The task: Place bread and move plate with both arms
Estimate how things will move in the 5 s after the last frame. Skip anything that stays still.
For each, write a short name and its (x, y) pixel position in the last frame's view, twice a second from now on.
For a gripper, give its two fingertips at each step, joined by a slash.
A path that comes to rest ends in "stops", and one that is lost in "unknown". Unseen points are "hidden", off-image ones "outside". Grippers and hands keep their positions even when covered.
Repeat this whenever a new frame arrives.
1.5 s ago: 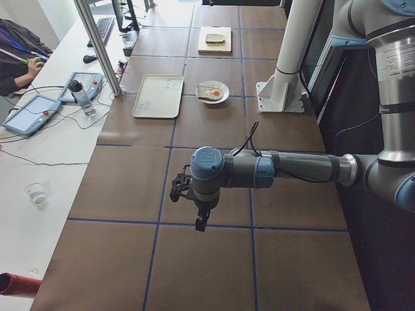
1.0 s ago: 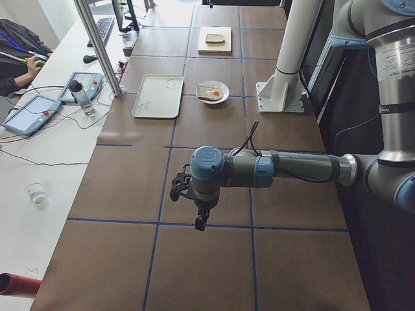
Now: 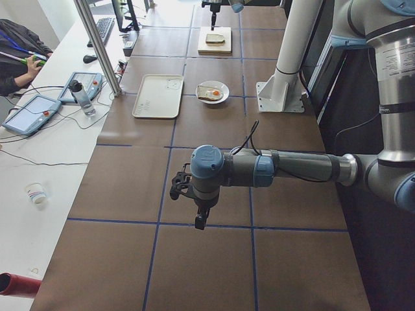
plain bread slice: (215, 38) (215, 38) (215, 38) (215, 38) (215, 38) (215, 38) (214, 38) (210, 38) (202, 43) (204, 58) (205, 73)
robot's right gripper: (212, 32)/(212, 28) (215, 37)/(216, 33) (218, 38)/(218, 34) (218, 38)/(218, 36) (220, 37)/(220, 37) (221, 37)/(221, 36) (220, 35)/(220, 35) (215, 30)/(215, 30) (205, 36)/(205, 37) (203, 57)/(203, 57) (209, 73)/(209, 73)

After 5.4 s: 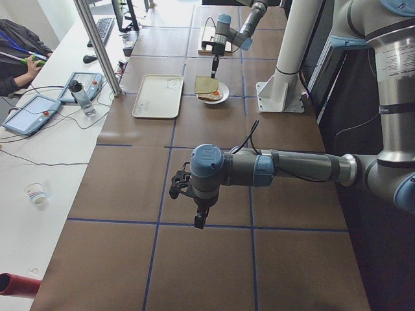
robot's left gripper: (202, 224)/(209, 201) (202, 224)/(209, 201) (202, 224)/(209, 201) (201, 224)/(209, 201) (201, 223)/(208, 200) (188, 217)/(198, 196) (169, 196)/(180, 176) (174, 173)/(182, 154) (194, 142)/(199, 124) (202, 121)/(203, 105) (213, 107)/(213, 92)
robot's right gripper: (212, 79)/(212, 79) (214, 84)/(214, 84) (215, 85)/(215, 85) (215, 85)/(215, 85) (207, 77)/(208, 74) (196, 55)/(196, 51) (201, 25)/(198, 20) (213, 6)/(209, 1) (219, 3)/outside stops

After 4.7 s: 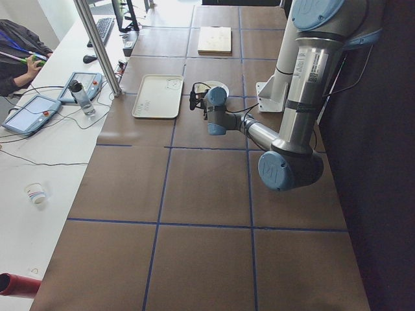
plain bread slice: (209, 89) (209, 89) (209, 89) (209, 89) (209, 89) (209, 89) (209, 88) (209, 86) (201, 83) (186, 79) (170, 75)
white plate with egg toast: (213, 92) (213, 92) (213, 92) (213, 92) (213, 92) (213, 92) (213, 91) (213, 89) (205, 86) (190, 81) (175, 76)
robot's left gripper: (205, 115)/(206, 99) (216, 105)/(216, 90) (216, 105)/(216, 91) (215, 104)/(215, 96) (215, 104)/(215, 98) (215, 104)/(214, 99) (214, 101)/(214, 99) (215, 97)/(215, 96) (215, 91)/(215, 90) (205, 83)/(205, 83) (182, 83)/(182, 83)

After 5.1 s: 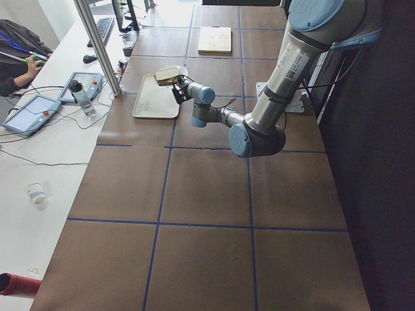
plain bread slice: (167, 74) (154, 82) (150, 87) stops
white plate with egg toast: (172, 75) (159, 84) (154, 89) (155, 91) stops
robot's left gripper: (177, 85)/(177, 84) (162, 92)/(162, 92) (162, 94)/(161, 92) (168, 97)/(162, 85) (172, 99)/(166, 85) (171, 108)/(168, 92) (170, 120)/(172, 106) (166, 137)/(176, 126) (164, 169)/(176, 154) (185, 220)/(192, 198) (205, 239)/(209, 214)

